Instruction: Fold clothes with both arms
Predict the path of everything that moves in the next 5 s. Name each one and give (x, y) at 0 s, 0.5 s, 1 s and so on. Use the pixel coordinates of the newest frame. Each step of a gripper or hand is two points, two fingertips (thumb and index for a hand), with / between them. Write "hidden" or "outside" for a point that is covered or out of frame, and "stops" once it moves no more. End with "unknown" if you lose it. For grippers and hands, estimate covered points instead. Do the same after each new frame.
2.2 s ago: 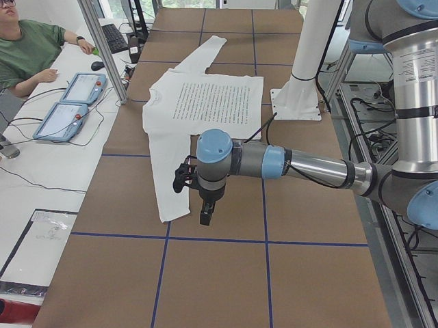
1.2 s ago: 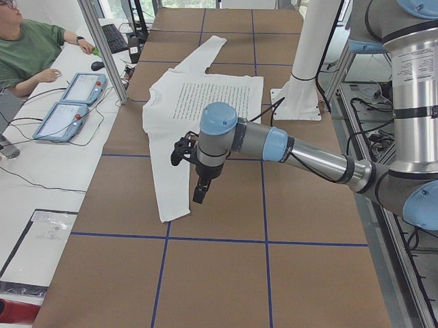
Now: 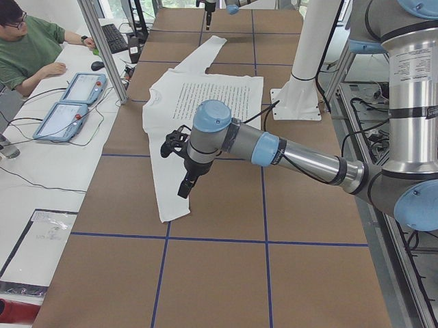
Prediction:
hand on the right: (89, 47)/(94, 49) (75, 55)/(80, 56) (66, 59)/(71, 61) outside outside outside outside outside outside outside outside
robot's right gripper: (208, 32)/(208, 27) (211, 37)/(211, 32) (213, 39)/(213, 34) (214, 40)/(215, 35) (215, 40)/(215, 36) (213, 38)/(213, 38) (208, 30)/(208, 30) (199, 17)/(200, 17) (188, 29)/(188, 29) (174, 60)/(175, 60) (171, 88)/(171, 88)

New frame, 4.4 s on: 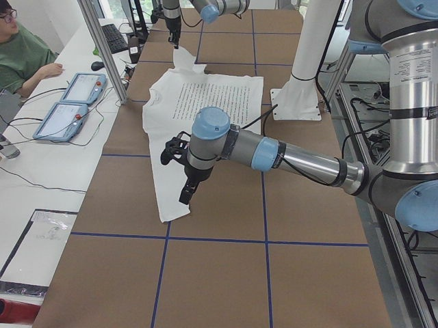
hand on the left: (60, 64)/(64, 68) (60, 64)/(64, 68) (60, 64)/(64, 68) (54, 60)/(58, 63) (35, 47)/(39, 46) (17, 33)/(20, 29) (8, 28)/(12, 22) stops
robot's left gripper: (185, 202)/(197, 181) (185, 201)/(197, 180) (185, 201)/(197, 180) (185, 200)/(197, 179) (162, 202)/(176, 181) (158, 190)/(170, 172) (168, 188)/(178, 172) (169, 210)/(180, 193) (177, 213)/(188, 197) (181, 216)/(191, 201) (184, 215)/(190, 206)
robot's right gripper: (177, 49)/(177, 48) (172, 82)/(172, 82) (170, 94)/(170, 94) (167, 97)/(170, 93) (161, 91)/(167, 82) (156, 65)/(159, 55) (162, 42)/(162, 34) (173, 28)/(171, 21) stops

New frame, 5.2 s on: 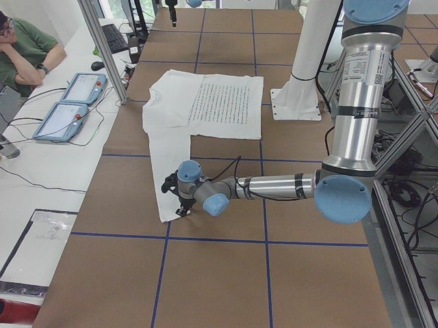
white long-sleeved printed shirt: (191, 120) (191, 119) (191, 119) (193, 116) (195, 113) (197, 110) (201, 106) stops
hand on the left: (8, 30)/(12, 23) (8, 30)/(11, 23) (8, 30)/(11, 23) (6, 33)/(8, 28) (4, 37)/(3, 33) (3, 40)/(1, 37) stops
robot's left gripper: (184, 215)/(190, 207) (186, 215)/(190, 209) (187, 207)/(187, 207) (173, 177)/(173, 177) (153, 131)/(153, 131) (157, 85)/(158, 85) (176, 62)/(176, 62) (199, 65)/(199, 64) (208, 68)/(210, 61) (198, 82)/(203, 69) (173, 102)/(184, 90)
robot's right gripper: (175, 28)/(173, 21) (175, 28)/(173, 21) (175, 28)/(173, 21) (175, 25)/(173, 18) (179, 18)/(177, 12) (181, 15)/(179, 9) (181, 14)/(178, 8) (180, 14)/(178, 7) (180, 15)/(178, 9) (180, 27)/(179, 20) (184, 50)/(185, 42)

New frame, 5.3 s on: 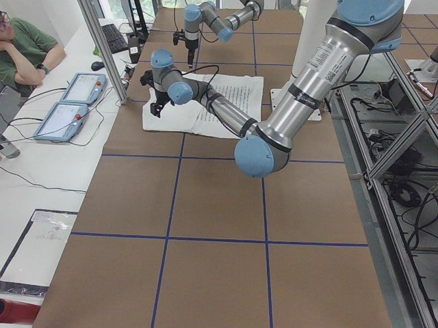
robot's left gripper: (159, 116)/(173, 105) (156, 124)/(170, 113) (156, 124)/(170, 114) (156, 124)/(170, 114) (156, 124)/(170, 114) (156, 124)/(170, 114) (156, 123)/(170, 113) (157, 122)/(171, 111) (157, 119)/(171, 109) (166, 122)/(178, 110) (196, 127)/(204, 112)
robot's right gripper: (190, 68)/(192, 58) (199, 86)/(200, 77) (195, 92)/(196, 86) (196, 94)/(197, 89) (197, 94)/(198, 91) (196, 89)/(196, 89) (198, 76)/(198, 75) (199, 71)/(199, 71) (197, 71)/(196, 67) (206, 66)/(207, 58) (225, 58)/(227, 52)

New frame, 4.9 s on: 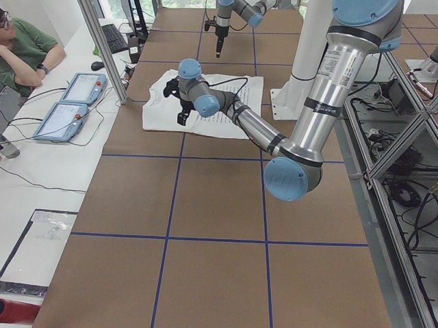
robot's left gripper: (190, 125)/(199, 111) (220, 135)/(225, 119) (240, 138)/(242, 123) (251, 138)/(252, 123) (253, 139)/(254, 127) (256, 140)/(257, 131) (257, 136)/(257, 135) (258, 128)/(258, 127) stops
robot's right gripper: (221, 58)/(223, 52) (239, 57)/(242, 53) (248, 63)/(251, 59) (251, 65)/(253, 60) (252, 66)/(254, 61) (253, 66)/(254, 61) (254, 67)/(255, 62) (257, 70)/(260, 65) (260, 74)/(263, 71) (260, 78)/(264, 75) (260, 79)/(263, 76)

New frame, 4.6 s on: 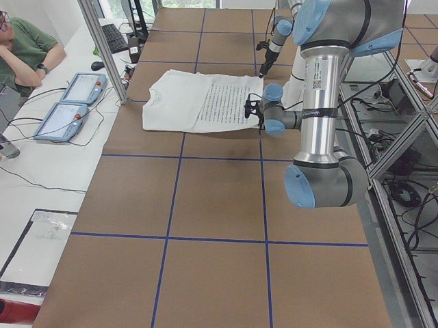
white long-sleeved printed shirt: (203, 102) (203, 102) (203, 102) (203, 102) (205, 102) (208, 101) (211, 100) (204, 101) (198, 102) (192, 103) (190, 104)
robot's left gripper: (259, 125)/(259, 125) (259, 125)/(259, 125) (259, 125)/(259, 125) (259, 125)/(259, 125) (259, 125)/(259, 125) (261, 120)/(261, 120) (269, 99)/(269, 99) (243, 88)/(243, 87) (202, 91)/(202, 91) (181, 101)/(181, 101) (168, 113)/(169, 113)
robot's right gripper: (260, 79)/(264, 75) (260, 79)/(263, 76) (260, 79)/(263, 76) (261, 79)/(263, 77) (262, 79)/(263, 78) (261, 73)/(261, 73) (263, 48)/(263, 48) (249, 36)/(249, 36) (217, 40)/(217, 40) (191, 36)/(191, 36) (172, 48)/(173, 48)

